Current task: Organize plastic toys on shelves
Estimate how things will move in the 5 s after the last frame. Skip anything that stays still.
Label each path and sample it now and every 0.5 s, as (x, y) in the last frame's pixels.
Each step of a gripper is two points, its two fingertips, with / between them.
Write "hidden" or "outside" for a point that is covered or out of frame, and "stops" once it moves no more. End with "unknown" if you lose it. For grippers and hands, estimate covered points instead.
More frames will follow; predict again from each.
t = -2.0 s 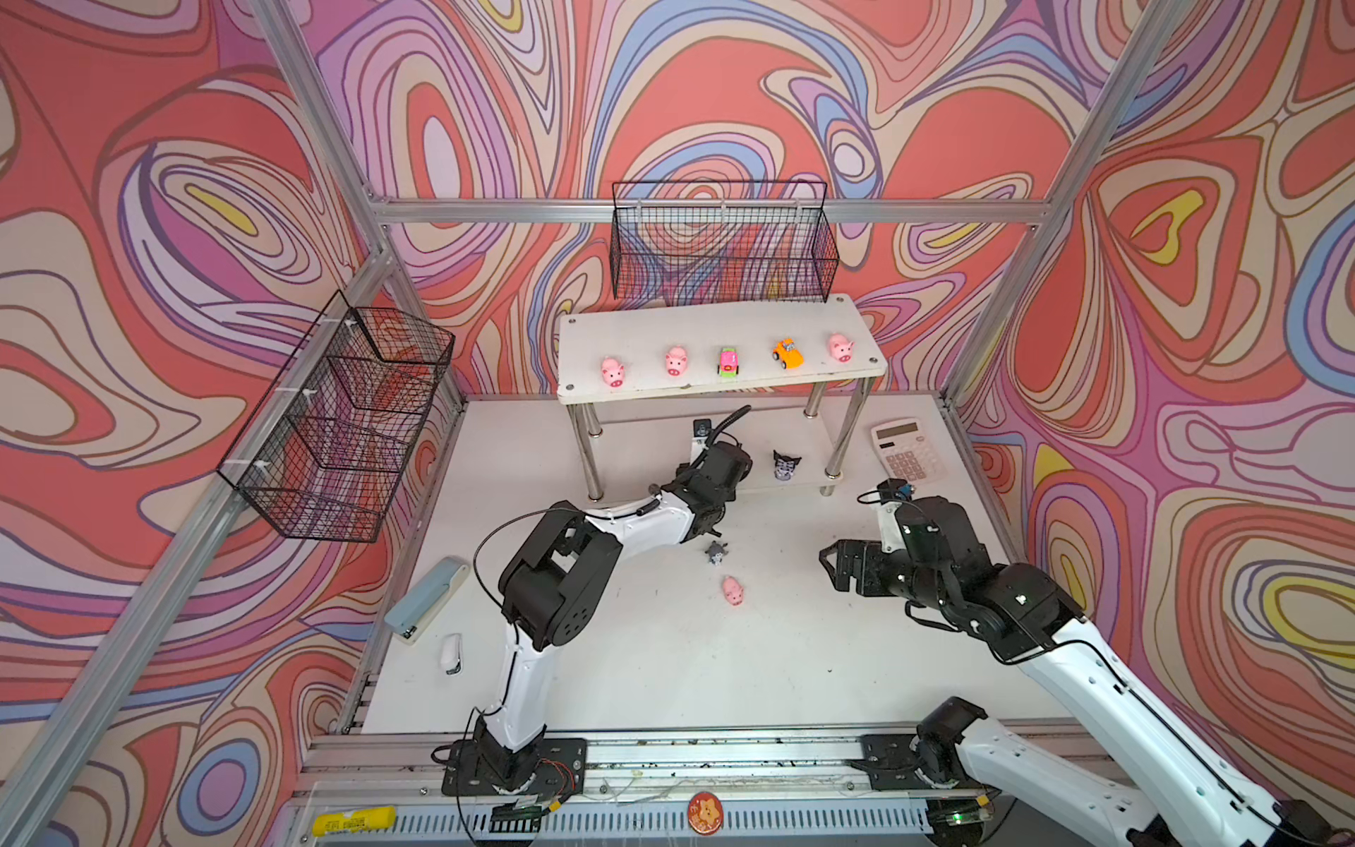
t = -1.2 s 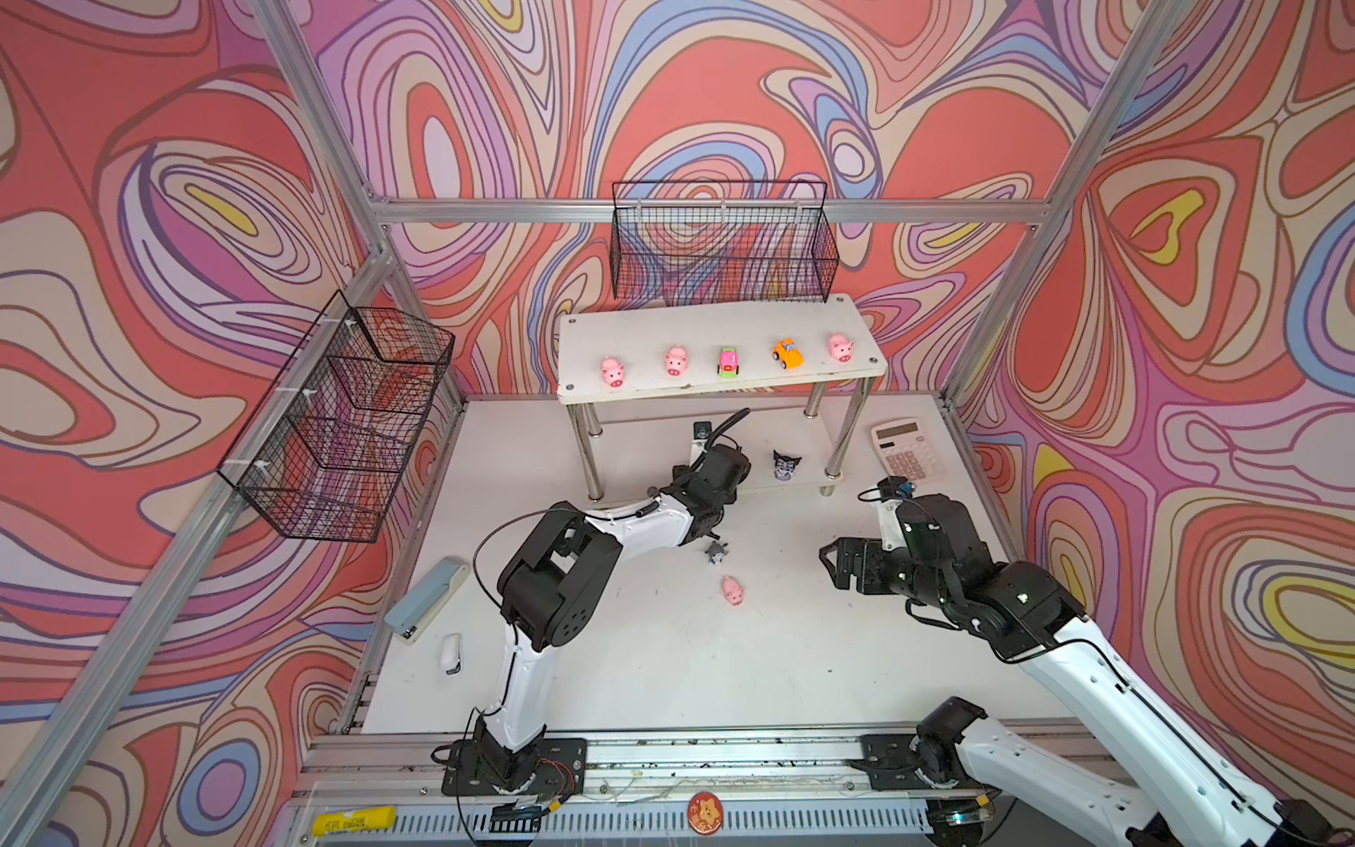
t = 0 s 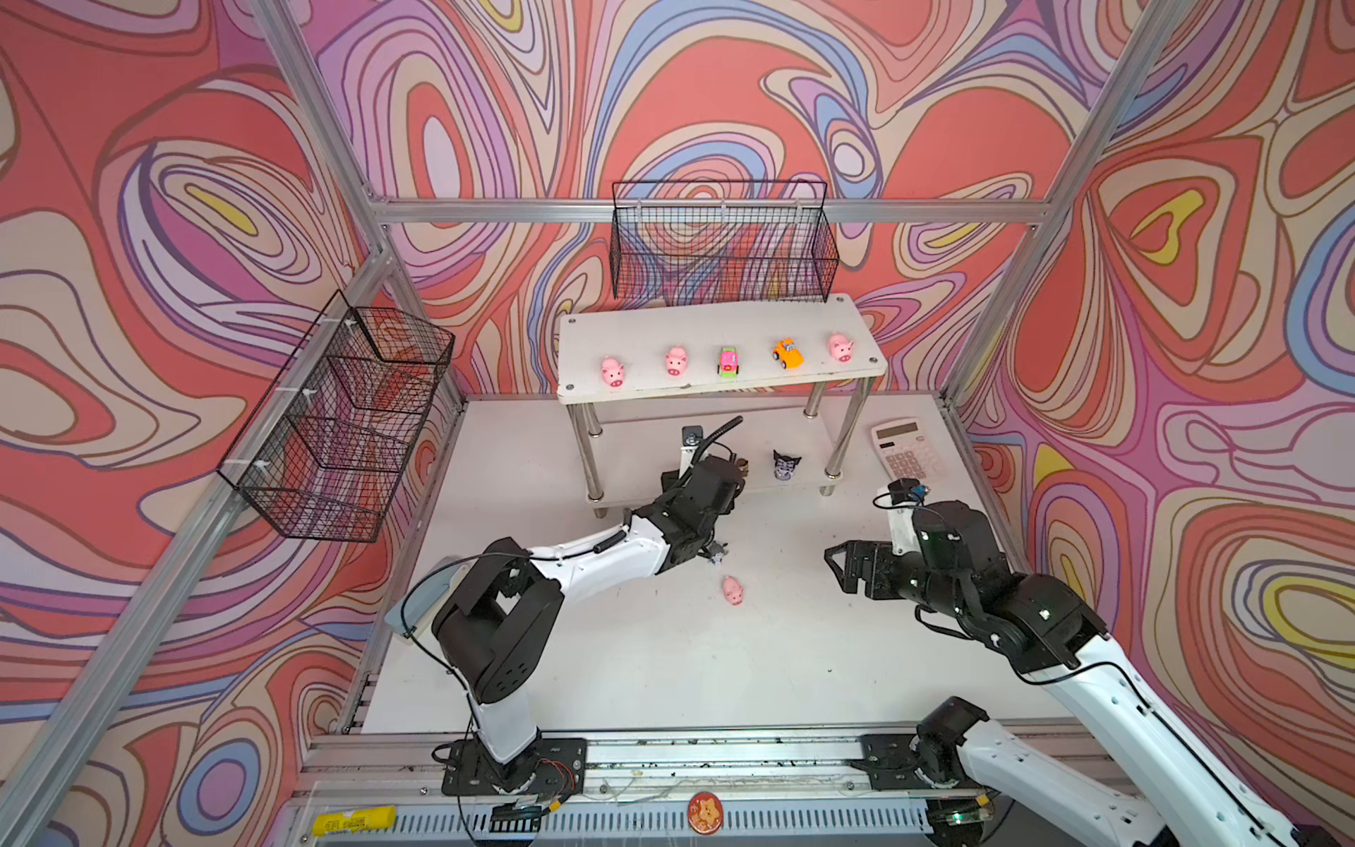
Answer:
robot's left gripper: (683, 473)/(722, 472) (666, 521)/(710, 520) (582, 590)/(635, 580) (585, 600)/(636, 589) (697, 559)/(741, 552) (707, 543)/(737, 535) (704, 544)/(729, 538) (700, 541)/(733, 535) (702, 551)/(739, 545) stops
robot's right gripper: (826, 554)/(877, 555) (823, 565)/(869, 566) (797, 560)/(835, 562) (772, 563)/(817, 561) (814, 563)/(865, 567) (828, 566)/(880, 570) stops

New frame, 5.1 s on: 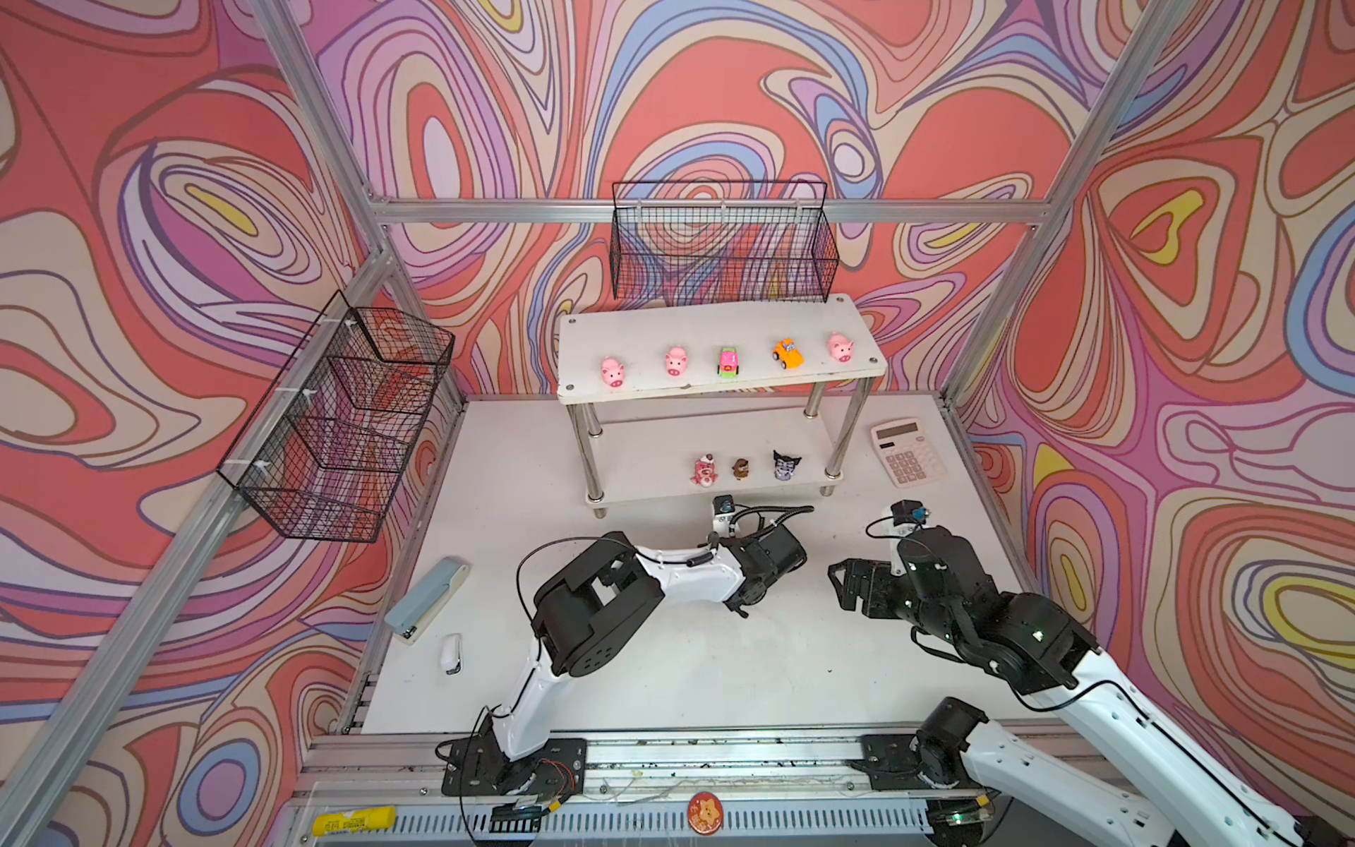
robot's left gripper: (705, 550)/(732, 547) (706, 545)/(730, 541) (706, 545)/(730, 542) (707, 548)/(728, 545) (709, 546)/(725, 544) (709, 545)/(724, 543) (701, 544)/(717, 543) (695, 525)/(711, 525) (669, 502)/(685, 501) (665, 488)/(681, 488) (665, 473)/(680, 473)
robot's right gripper: (830, 570)/(883, 574) (830, 570)/(883, 574) (829, 571)/(882, 574) (830, 572)/(883, 576) (830, 571)/(883, 574) (829, 571)/(882, 575) (827, 568)/(880, 571) (820, 564)/(873, 566) (806, 561)/(857, 562) (801, 555)/(853, 556) (796, 550)/(847, 550)

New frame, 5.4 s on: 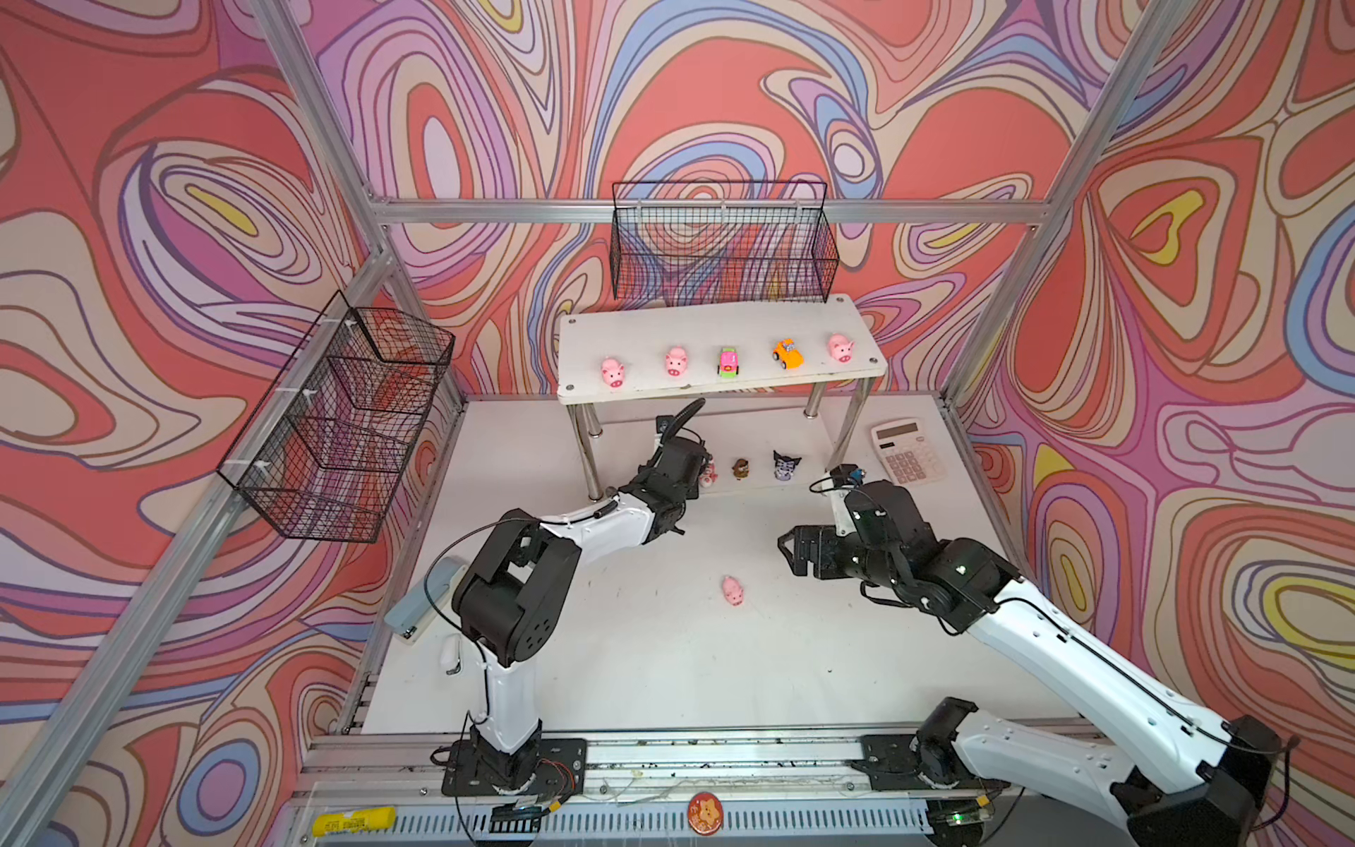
robot's left gripper: (664, 464)/(679, 464) (663, 465)/(678, 465) (663, 465)/(678, 465) (660, 465)/(682, 464) (658, 465)/(685, 464) (654, 467)/(687, 466) (651, 469)/(684, 468) (649, 468)/(682, 466) (648, 468)/(682, 465) (648, 476)/(683, 473) (648, 498)/(685, 495)

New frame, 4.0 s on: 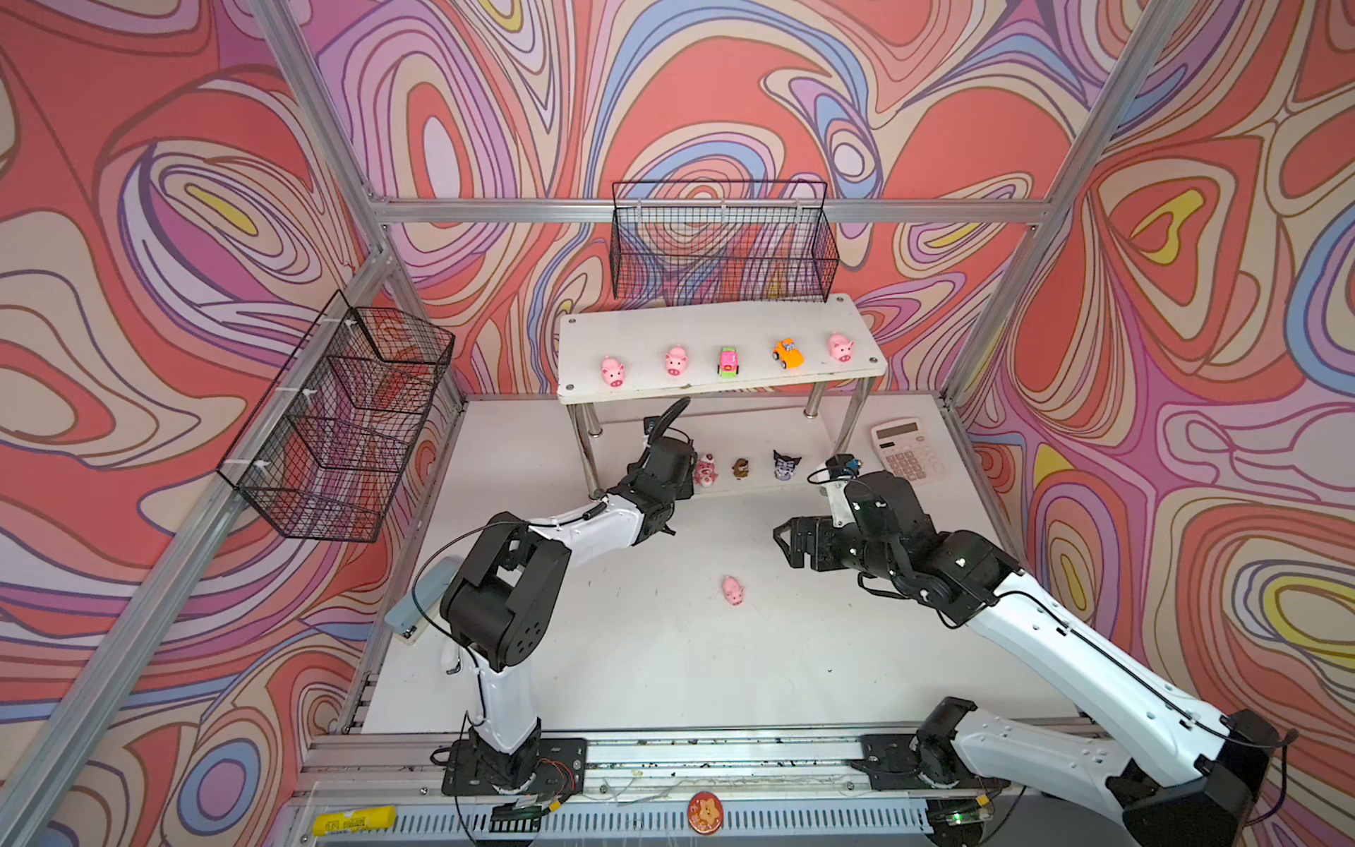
robot's left gripper: (648, 468)/(682, 465) (648, 476)/(683, 473) (648, 497)/(685, 495) (645, 558)/(685, 554) (687, 598)/(727, 592) (711, 604)/(752, 597) (720, 600)/(759, 593) (719, 600)/(756, 593) (715, 595)/(749, 588) stops
robot's right gripper: (775, 534)/(824, 530) (779, 535)/(827, 531) (785, 545)/(832, 543) (792, 557)/(838, 557) (821, 573)/(872, 575) (847, 580)/(900, 586) (859, 571)/(915, 579) stops

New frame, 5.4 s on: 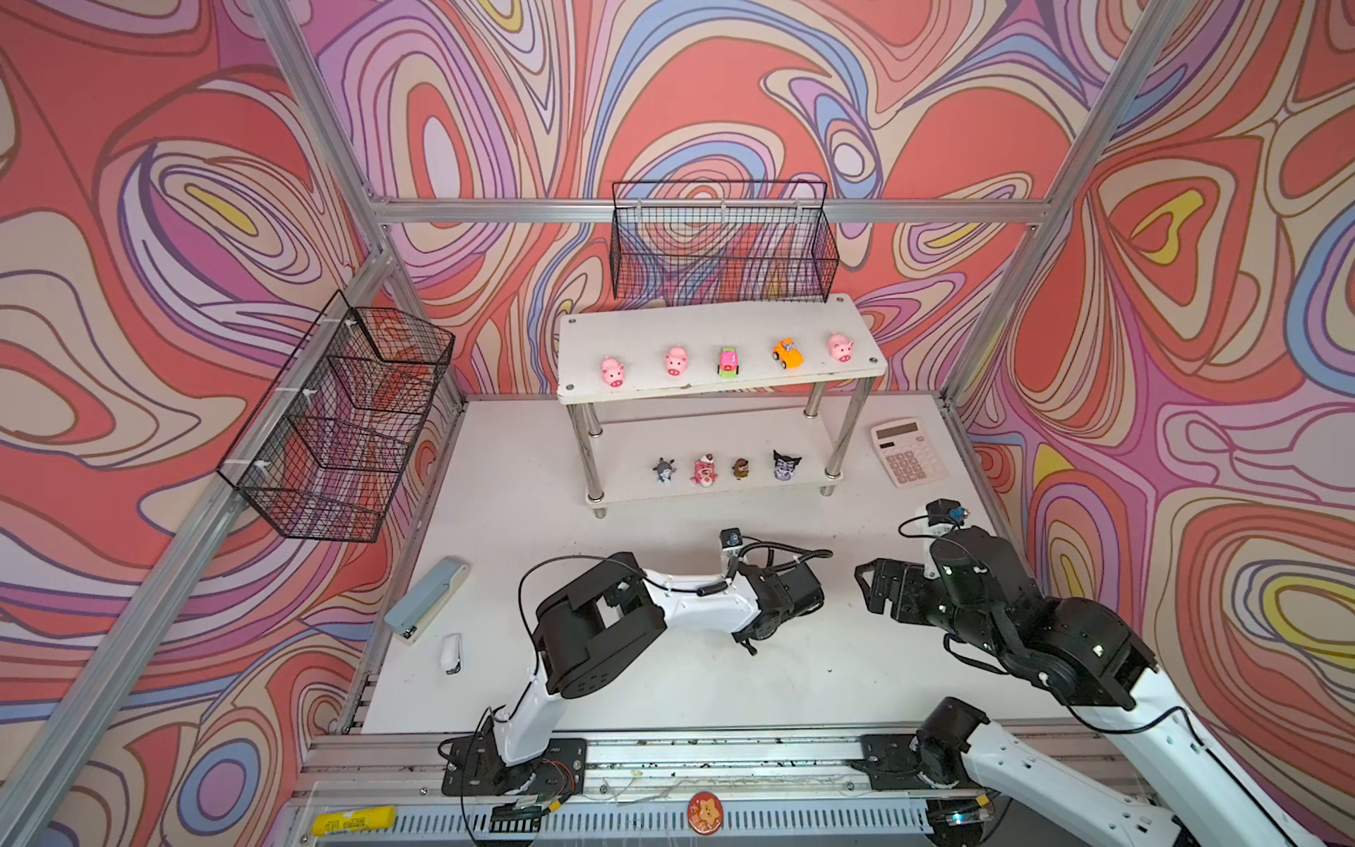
robot's left gripper: (721, 591)/(737, 588) (711, 585)/(724, 584) (685, 562)/(700, 561) (655, 531)/(670, 530) (636, 511)/(651, 511) (633, 495)/(647, 494) (628, 486)/(642, 486) stops
robot's right gripper: (857, 571)/(913, 579) (846, 569)/(901, 575) (834, 562)/(888, 568) (815, 553)/(867, 557) (799, 546)/(851, 548) (797, 544)/(848, 545) stops

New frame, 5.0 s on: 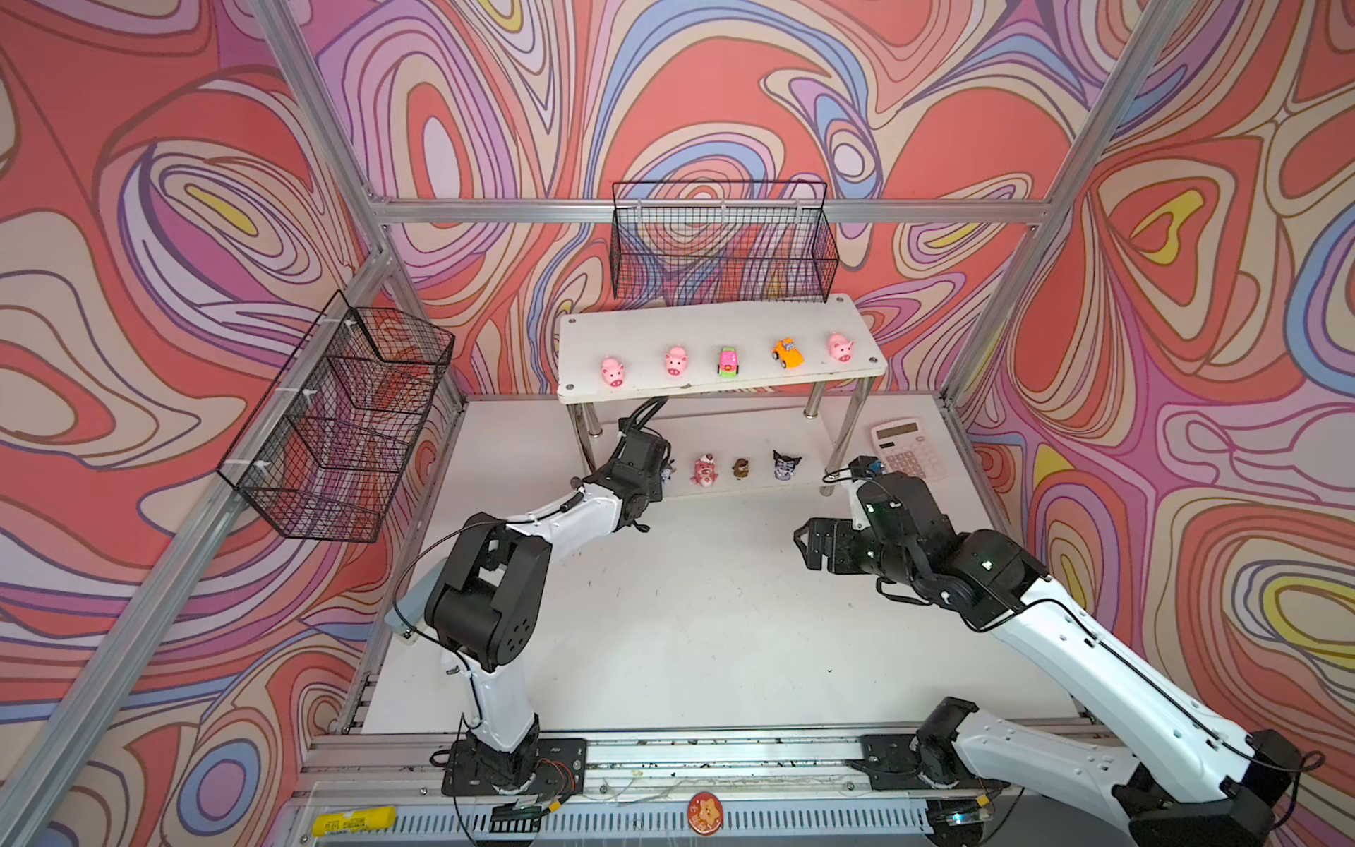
robot's left gripper: (626, 476)/(642, 475) (626, 476)/(643, 475) (625, 476)/(645, 475) (622, 478)/(646, 477) (619, 481)/(643, 479) (623, 482)/(648, 480) (627, 493)/(653, 492) (588, 523)/(637, 518) (529, 544)/(589, 531) (487, 551)/(548, 531) (477, 555)/(533, 537)
robot's right gripper: (796, 536)/(848, 537) (796, 534)/(849, 536) (797, 534)/(849, 536) (798, 534)/(851, 535) (802, 533)/(854, 534) (803, 534)/(855, 535) (802, 540)/(854, 540) (800, 542)/(852, 540) (812, 527)/(867, 527) (858, 511)/(913, 526) (880, 503)/(932, 521)

